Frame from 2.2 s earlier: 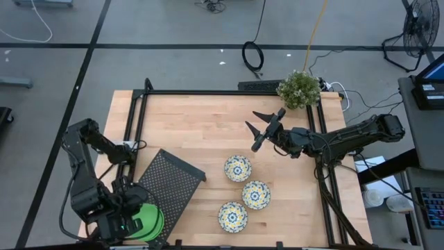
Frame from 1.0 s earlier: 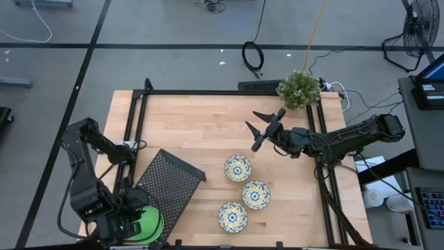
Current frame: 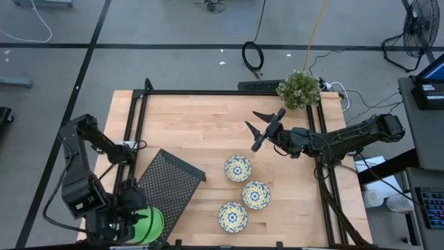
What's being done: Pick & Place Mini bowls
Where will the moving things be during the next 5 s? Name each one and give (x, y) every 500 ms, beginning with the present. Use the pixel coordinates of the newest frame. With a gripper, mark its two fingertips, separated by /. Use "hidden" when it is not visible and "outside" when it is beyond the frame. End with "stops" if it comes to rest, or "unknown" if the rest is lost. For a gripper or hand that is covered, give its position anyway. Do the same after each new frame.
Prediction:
robot's left gripper: (148, 208)/(147, 216) (147, 205)/(147, 212) (147, 206)/(147, 214) (149, 210)/(148, 218) (148, 205)/(148, 213) (149, 213)/(147, 222) (151, 215)/(149, 224) (151, 211)/(150, 219) (154, 204)/(153, 212) (172, 191)/(172, 199) (191, 192)/(189, 200)

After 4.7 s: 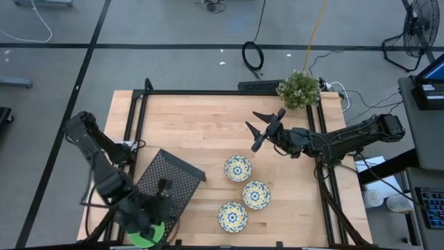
robot's left gripper: (180, 208)/(177, 216) (194, 179)/(192, 186) (185, 143)/(184, 151) stops
robot's right gripper: (246, 121)/(253, 112) (243, 131)/(248, 122) (245, 175)/(245, 164) (245, 208)/(245, 197) (263, 195)/(267, 186) (270, 189)/(276, 182) (265, 194)/(270, 188) (267, 193)/(270, 190) (266, 191)/(267, 190) (264, 193)/(266, 191) (263, 191)/(264, 189)

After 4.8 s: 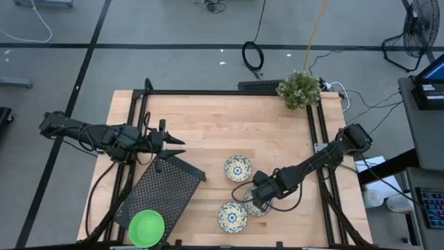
yellow patterned mini bowl: (258, 201) (258, 201) (258, 201) (258, 201) (258, 202) (256, 204) (256, 196) (251, 179) (235, 141) (229, 122) (227, 118)
robot's left gripper: (186, 144)/(185, 151) (186, 144)/(185, 151) (186, 144)/(185, 151) (186, 144)/(185, 151) (186, 144)/(185, 151) (186, 144)/(185, 151) (186, 144)/(185, 151) (186, 144)/(185, 151) (191, 148)/(191, 154) (205, 136)/(206, 142) (205, 117)/(210, 126)
robot's right gripper: (264, 193)/(265, 191) (263, 190)/(264, 189) (263, 195)/(264, 192) (262, 194)/(263, 192) (262, 193)/(263, 192) (262, 192)/(262, 191) (262, 189)/(262, 189) (256, 168)/(256, 168) (242, 135)/(242, 135) (245, 113)/(245, 113) (240, 115)/(240, 115)

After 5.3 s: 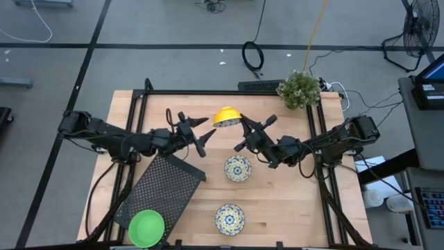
yellow patterned mini bowl: (228, 117) (228, 116) (217, 124) (206, 133) (193, 146) (168, 175) (165, 181) (165, 178) stops
robot's left gripper: (209, 118)/(216, 130) (212, 113)/(218, 122) (214, 114)/(214, 114) (205, 113)/(206, 113) (185, 131)/(185, 132) (164, 163)/(164, 164) (165, 166)/(165, 167) (166, 160)/(167, 165) (169, 156)/(169, 164) (171, 127)/(171, 137) (173, 127)/(174, 136)
robot's right gripper: (240, 114)/(240, 114) (240, 114)/(240, 114) (237, 117)/(237, 117) (239, 117)/(245, 112) (240, 116)/(248, 110) (241, 116)/(248, 111) (241, 116)/(248, 111) (241, 116)/(248, 111) (240, 116)/(247, 111) (237, 128)/(244, 123) (231, 157)/(234, 149)

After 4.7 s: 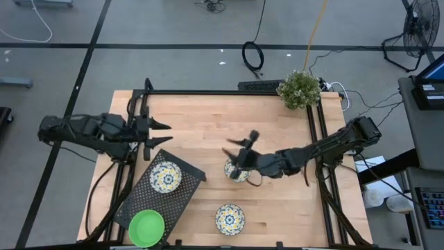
robot's left gripper: (173, 128)/(174, 137) (171, 126)/(173, 135) (170, 121)/(173, 129) (170, 119)/(172, 127) (171, 119)/(174, 127) (175, 119)/(177, 128) stops
robot's right gripper: (223, 145)/(228, 138) (238, 156)/(241, 149) (243, 158)/(247, 153) (245, 159)/(249, 153) (244, 162)/(247, 157) (244, 162)/(247, 157) (243, 162)/(247, 157) (243, 162)/(246, 157) stops

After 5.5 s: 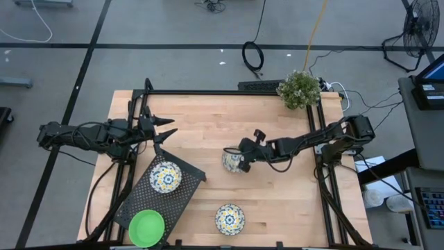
yellow patterned mini bowl: (235, 159) (235, 151) (233, 143) (228, 135) (227, 133) (227, 132) (226, 132) (223, 134) (221, 133) (219, 132) (209, 131)
robot's left gripper: (175, 120)/(178, 129) (175, 121)/(178, 129) (175, 121)/(178, 129) (184, 123)/(186, 131) (197, 128)/(199, 136) (209, 134)/(210, 143) (212, 129)/(214, 138) (212, 128)/(214, 137) (211, 128)/(213, 133) (211, 126)/(211, 127) (203, 125)/(203, 126)
robot's right gripper: (241, 147)/(241, 147) (239, 141)/(239, 141) (239, 136)/(239, 136) (237, 130)/(237, 130) (237, 128)/(237, 128) (237, 127)/(237, 127) (236, 127)/(236, 127) (232, 129)/(232, 129) (231, 130)/(231, 130) (229, 134)/(230, 132) (227, 147)/(234, 137)

